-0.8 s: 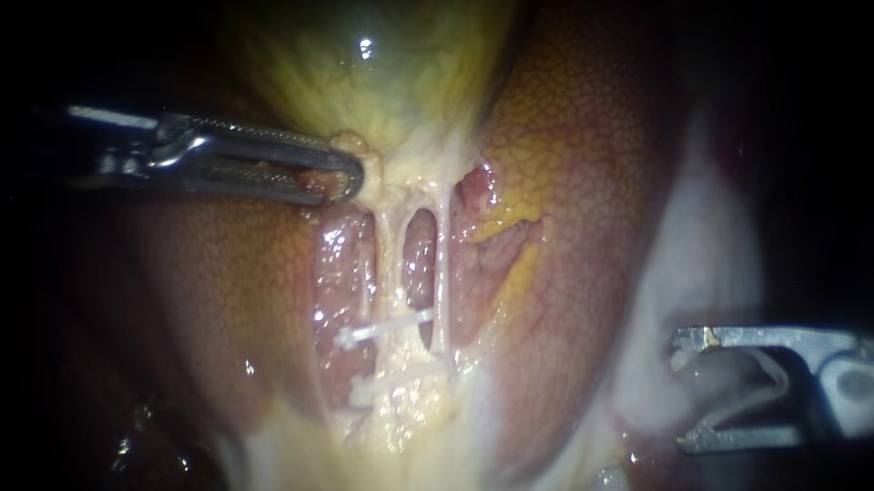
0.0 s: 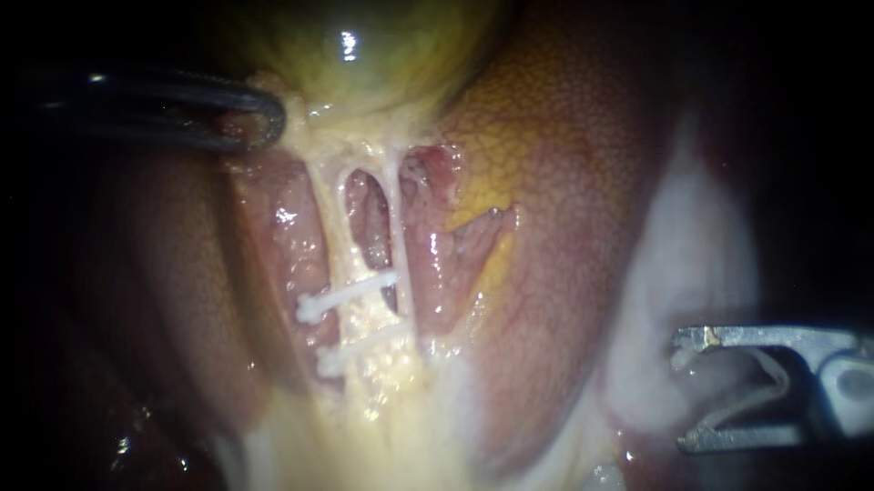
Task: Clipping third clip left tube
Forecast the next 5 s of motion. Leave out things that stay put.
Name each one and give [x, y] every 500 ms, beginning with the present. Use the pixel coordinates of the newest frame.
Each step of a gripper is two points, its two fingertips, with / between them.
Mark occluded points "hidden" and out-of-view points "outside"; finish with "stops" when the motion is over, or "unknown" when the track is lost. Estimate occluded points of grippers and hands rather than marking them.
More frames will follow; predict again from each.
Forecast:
white surgical clip: [732, 389] [682, 374] [632, 360] [567, 315] [502, 270] [458, 257] [419, 253] [390, 250] [363, 247] [349, 240] [335, 233]
left gripper: [284, 120]/[279, 110] [280, 119]/[274, 109] [276, 117]/[270, 108] [278, 122]/[273, 113] [281, 127]/[275, 118] [284, 130]/[278, 121] [286, 133]/[281, 124] stops
right gripper: [675, 337]/[680, 443] [622, 323]/[632, 430] [569, 310]/[583, 417] [506, 269]/[519, 372] [443, 228]/[454, 327] [402, 217]/[411, 312] [366, 213]/[372, 305] [335, 215]/[343, 304] [306, 218]/[315, 304] [291, 221]/[299, 287] [277, 225]/[283, 270]

